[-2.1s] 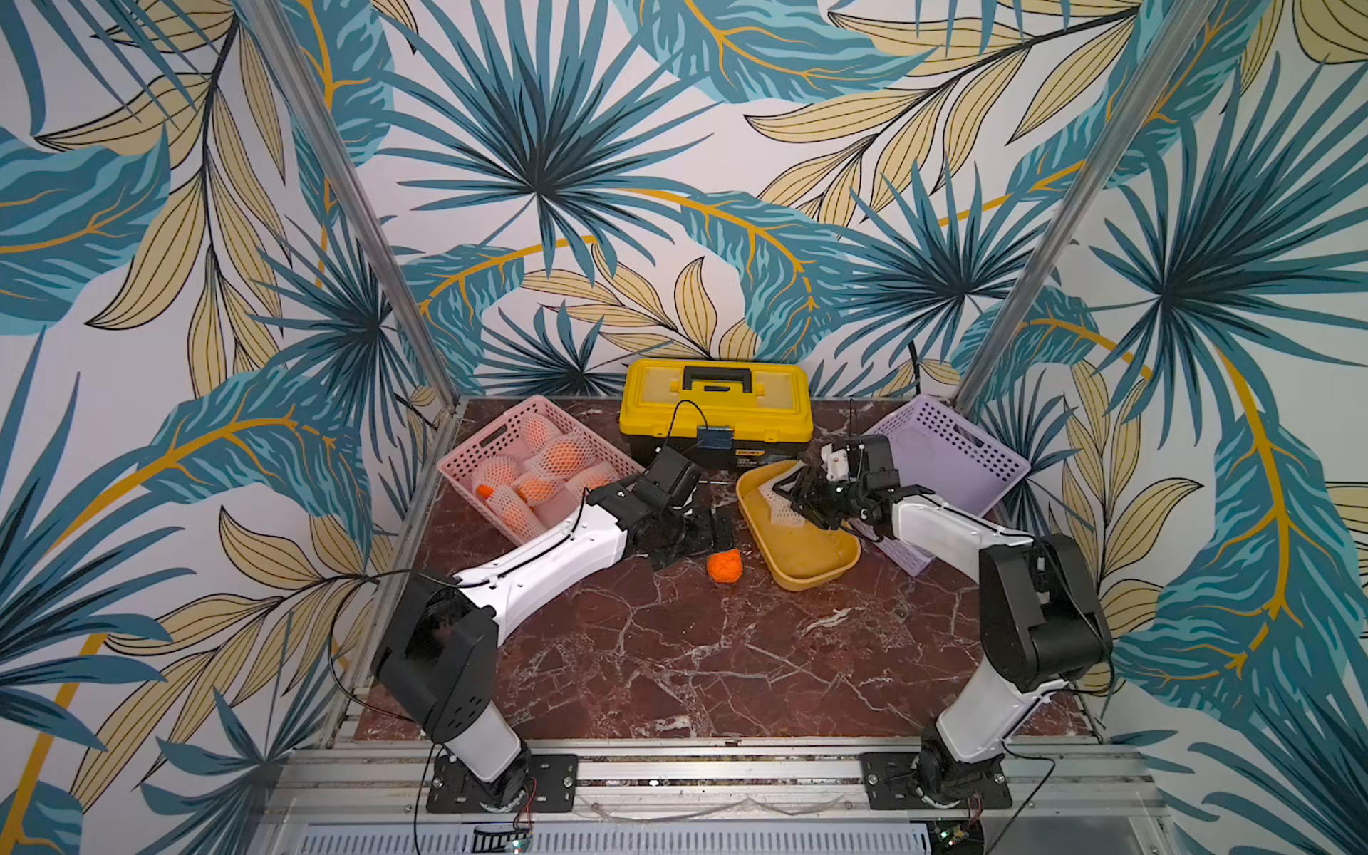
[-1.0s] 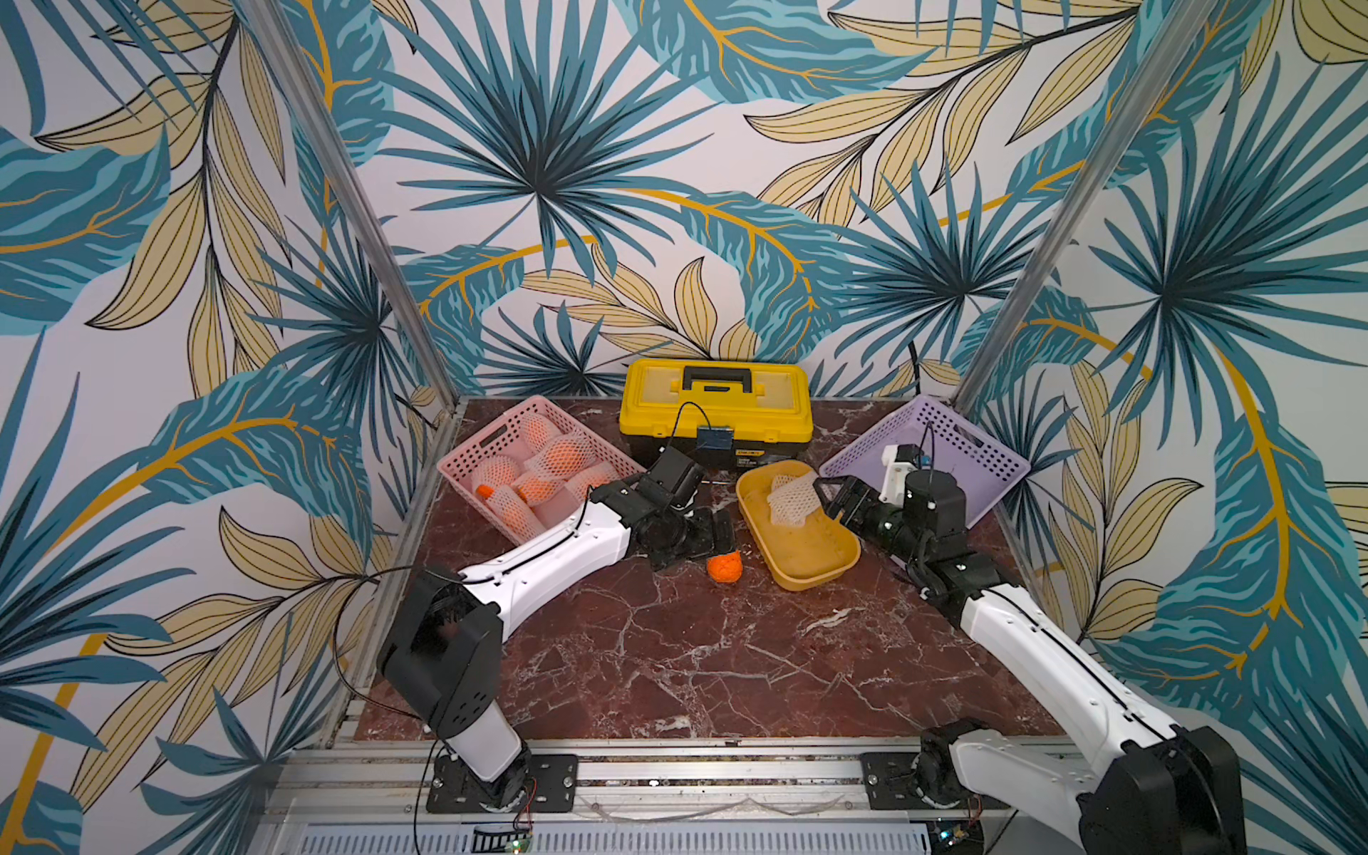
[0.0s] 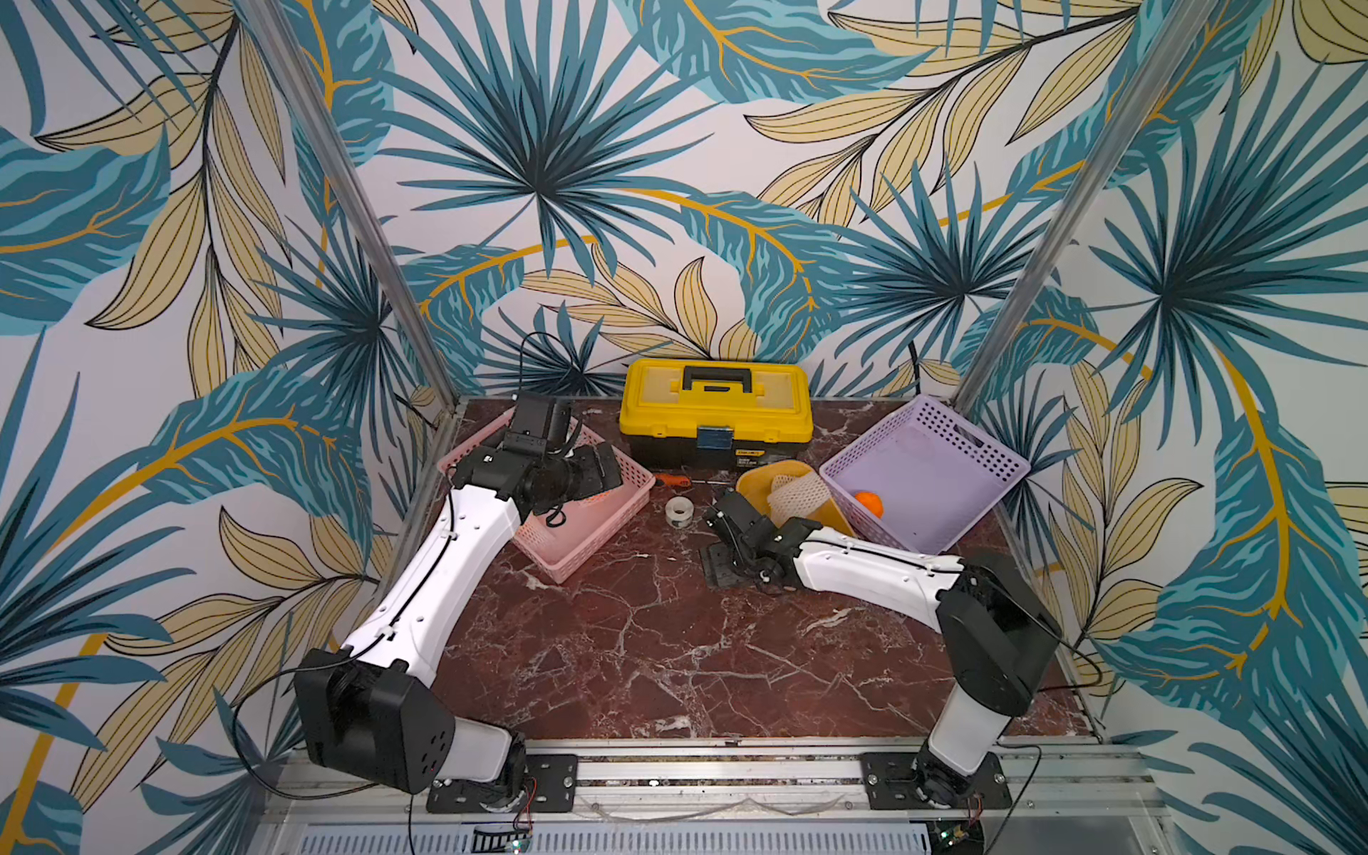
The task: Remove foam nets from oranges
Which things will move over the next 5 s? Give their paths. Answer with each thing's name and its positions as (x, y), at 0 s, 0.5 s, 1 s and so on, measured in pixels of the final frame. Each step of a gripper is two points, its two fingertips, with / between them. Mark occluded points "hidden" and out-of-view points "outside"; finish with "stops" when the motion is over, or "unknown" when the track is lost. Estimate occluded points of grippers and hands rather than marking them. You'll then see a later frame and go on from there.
orange: hidden hidden (727, 551) (765, 531) (817, 502) (869, 474) (879, 469) hidden hidden hidden (876, 470)
robot's left gripper: (564, 489)/(617, 469) (558, 502)/(611, 482) (558, 502)/(611, 481) (553, 497)/(606, 475) (556, 496)/(608, 474) (560, 496)/(612, 473) (560, 496)/(612, 473) (551, 497)/(603, 473) (535, 505)/(586, 479) (572, 491)/(609, 463) (571, 478)/(607, 460)
robot's right gripper: (707, 564)/(747, 553) (707, 574)/(741, 564) (715, 567)/(736, 560) (771, 497)/(793, 498) (890, 451)/(905, 468) (881, 449)/(895, 465) (866, 450)/(890, 479) (892, 441)/(914, 473) (698, 524)/(727, 514) (675, 582)/(703, 561) (677, 578)/(707, 557)

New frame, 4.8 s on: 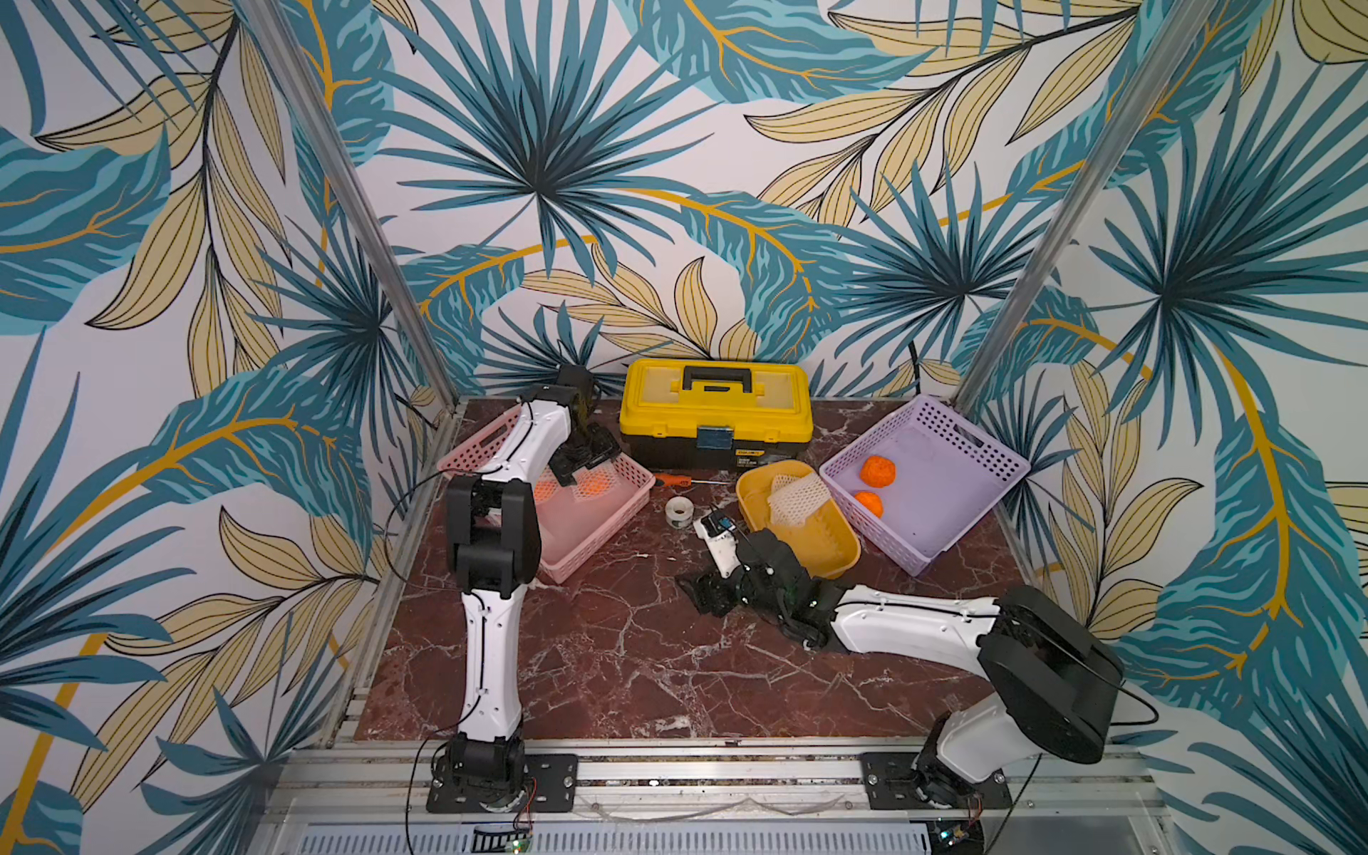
orange: (596, 485) (595, 487) (596, 487) (603, 479) (638, 503) (712, 584) (713, 594) (712, 589) stops
white foam net: (594, 485) (593, 487) (596, 487) (604, 479) (641, 503) (716, 584) (715, 596) (715, 590) (714, 584) stops
robot's left gripper: (576, 480)/(611, 459) (569, 487)/(612, 475) (579, 492)/(614, 482) (580, 486)/(611, 474) (634, 500)/(669, 492) (699, 578)/(735, 577) (699, 593)/(743, 592) (685, 578)/(736, 571) (683, 577)/(724, 567) (682, 584)/(707, 578) (679, 584)/(702, 581)
robot's right gripper: (677, 578)/(706, 557) (677, 577)/(707, 557) (678, 577)/(708, 556) (685, 570)/(715, 551) (725, 544)/(761, 534) (770, 531)/(804, 533) (745, 578)/(773, 573) (737, 602)/(759, 598) (726, 598)/(749, 600) (723, 587)/(742, 591) (717, 577)/(725, 578)

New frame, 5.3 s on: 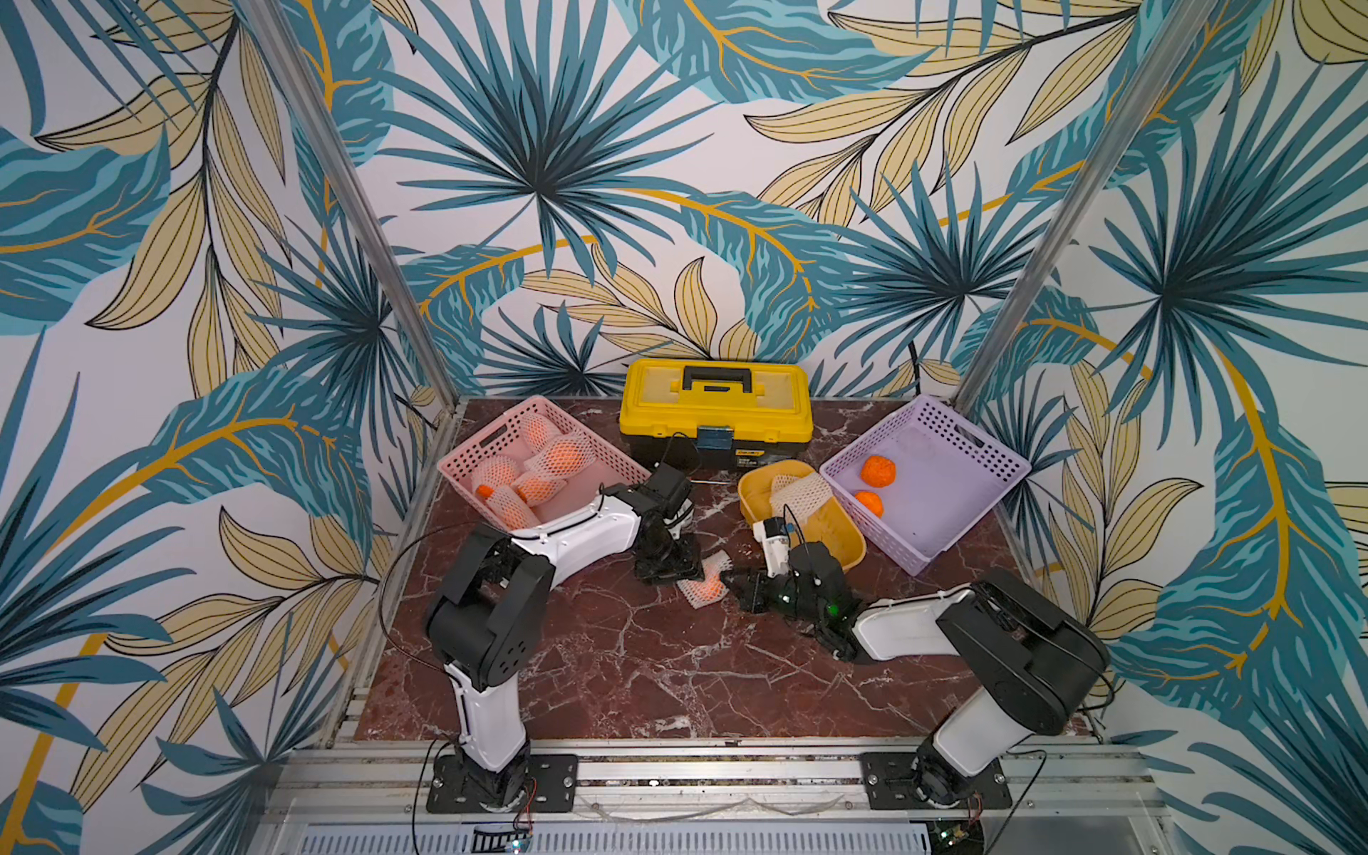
robot's left gripper: (674, 584)/(704, 580) (670, 574)/(708, 555) (681, 590)/(719, 557) (694, 591)/(730, 557) (693, 587)/(714, 571) (699, 581)/(705, 576) (700, 579)/(702, 577) (701, 579)/(703, 577) (704, 575)/(706, 573) stops
robot's right gripper: (721, 576)/(722, 576) (713, 566)/(714, 566) (712, 577)/(713, 577) (692, 591)/(693, 590) (690, 595)/(692, 593) (680, 607)/(707, 581) (705, 589)/(738, 568) (697, 596)/(727, 570) (696, 604)/(731, 567) (703, 593)/(725, 573) (704, 588)/(717, 577)

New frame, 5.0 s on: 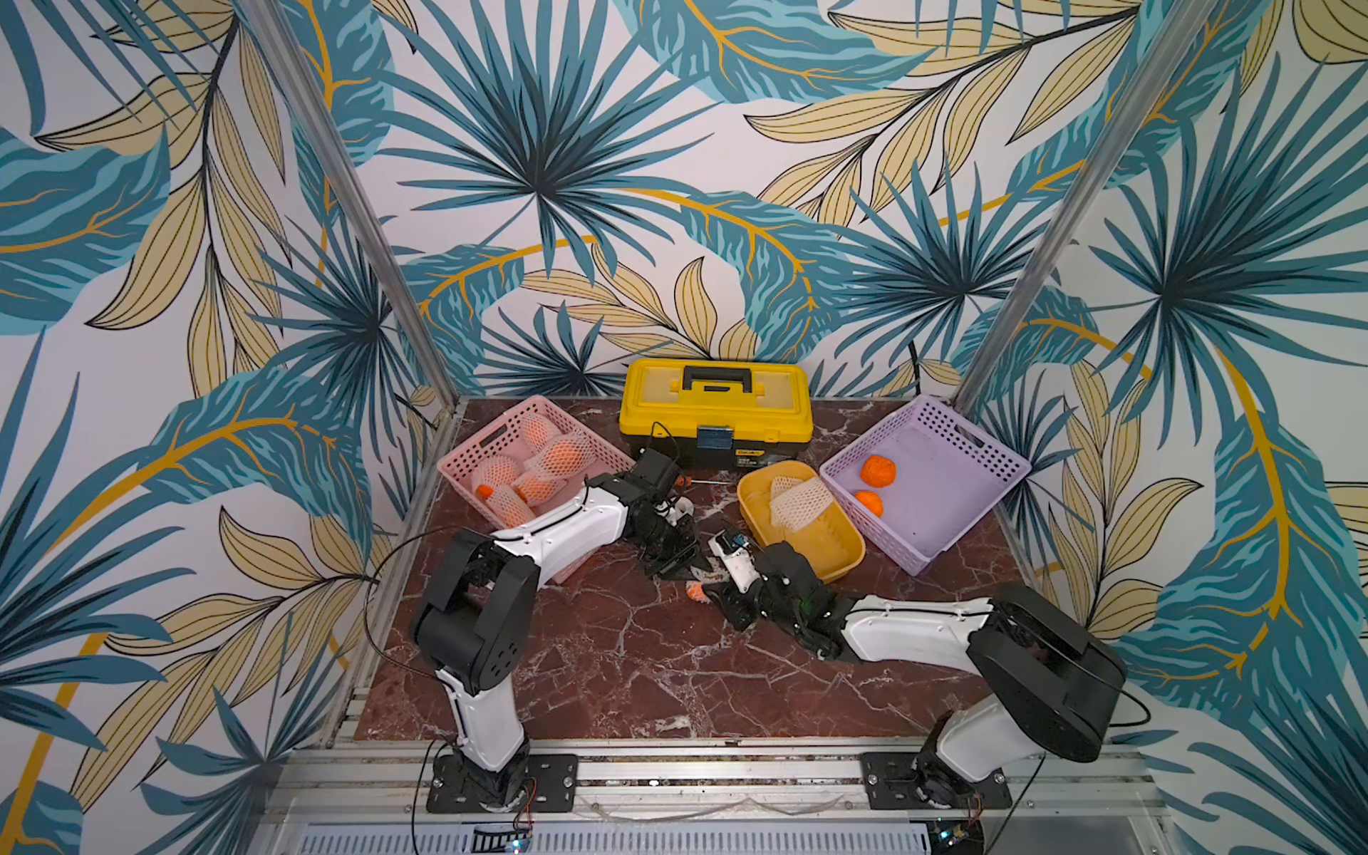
orange: (701, 588) (697, 588) (729, 581) stops
white foam net: (710, 577) (705, 564) (761, 515) (814, 507) (817, 536) (815, 548) (808, 544) (809, 539) (809, 542) (806, 555) (806, 558)
robot's left gripper: (702, 576)/(712, 569) (683, 575)/(723, 545) (666, 544)/(709, 514) (639, 513)/(679, 481) (639, 519)/(679, 488) (644, 528)/(685, 497) (731, 553)/(769, 522) (782, 537)/(800, 511) (795, 523)/(796, 522) (785, 543)/(805, 517) (767, 523)/(808, 491)
robot's right gripper: (704, 589)/(718, 576) (712, 570)/(713, 569) (759, 529)/(761, 528) (816, 515)/(823, 519) (812, 537)/(847, 557) (804, 534)/(845, 558) (807, 524)/(830, 557) (809, 517)/(823, 550) (812, 518)/(827, 552) (835, 526)/(863, 562) (817, 534)/(848, 553)

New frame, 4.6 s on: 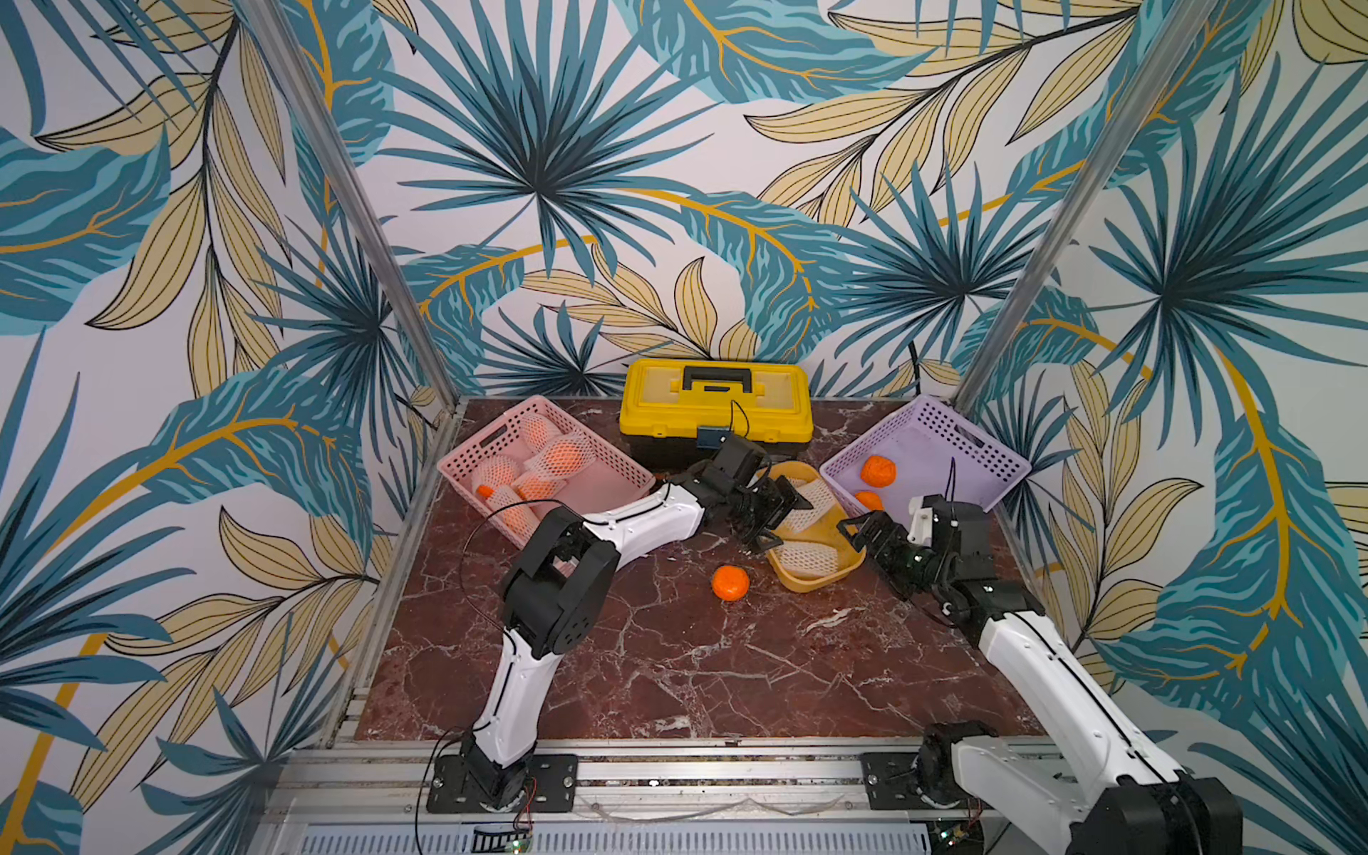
orange: (729, 581) (729, 581) (729, 581) hidden hidden hidden (921, 500) hidden (921, 500) stops
robot's left gripper: (784, 540)/(812, 507) (753, 505)/(795, 473) (625, 465)/(672, 439) (564, 482)/(614, 457) (562, 484)/(611, 457) (565, 484)/(614, 457) (563, 482)/(612, 455) (549, 483)/(597, 453) (518, 502)/(562, 469) (509, 511)/(542, 490) (502, 515)/(533, 501)
robot's right gripper: (840, 525)/(869, 560) (787, 541)/(820, 551) (716, 578)/(758, 561) (712, 592)/(749, 574) (734, 565)/(764, 556) (881, 476)/(908, 494) (901, 466)/(940, 499) (865, 429)/(898, 457) (684, 563)/(716, 541) (673, 586)/(704, 559) (671, 586)/(702, 559)

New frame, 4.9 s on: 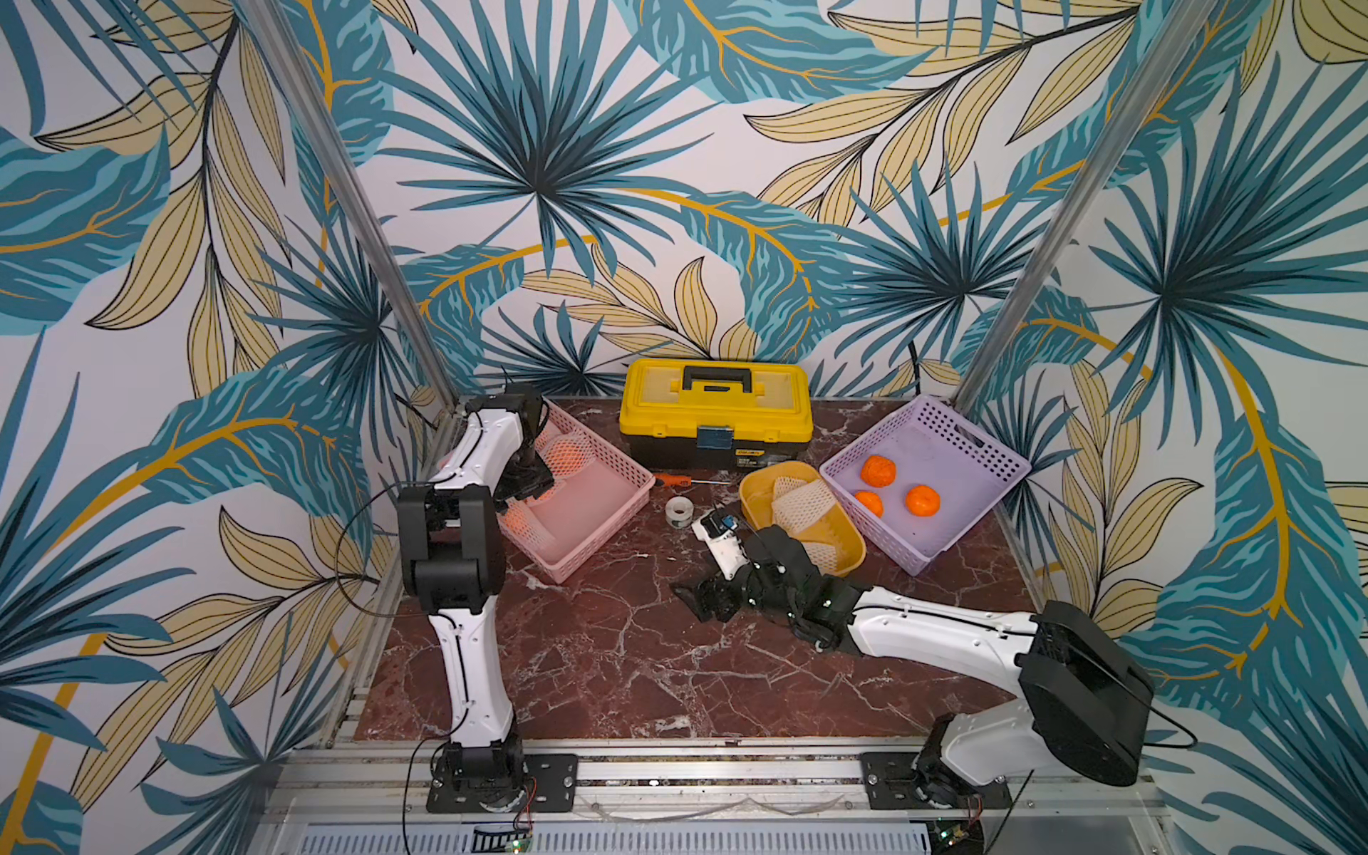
orange: (511, 513) (514, 515) (521, 504) (529, 490) (606, 520) (678, 577) (692, 592) (695, 592) hidden hidden hidden
white foam net: (517, 519) (521, 521) (529, 510) (539, 497) (617, 528) (685, 583) (698, 598) stops
robot's left gripper: (502, 512)/(533, 497) (502, 520)/(529, 509) (511, 518)/(530, 509) (511, 490)/(531, 478) (599, 511)/(621, 499) (672, 581)/(693, 570) (681, 592)/(701, 582) (682, 594)/(706, 582) (679, 598)/(716, 578) (677, 604)/(720, 572) (694, 610)/(723, 578)
robot's right gripper: (672, 586)/(703, 559) (668, 588)/(700, 561) (669, 588)/(701, 561) (672, 582)/(706, 557) (687, 570)/(723, 548) (728, 560)/(763, 545) (712, 624)/(738, 604) (700, 622)/(727, 604) (709, 607)/(713, 605) (710, 586)/(711, 586) (704, 591)/(708, 591)

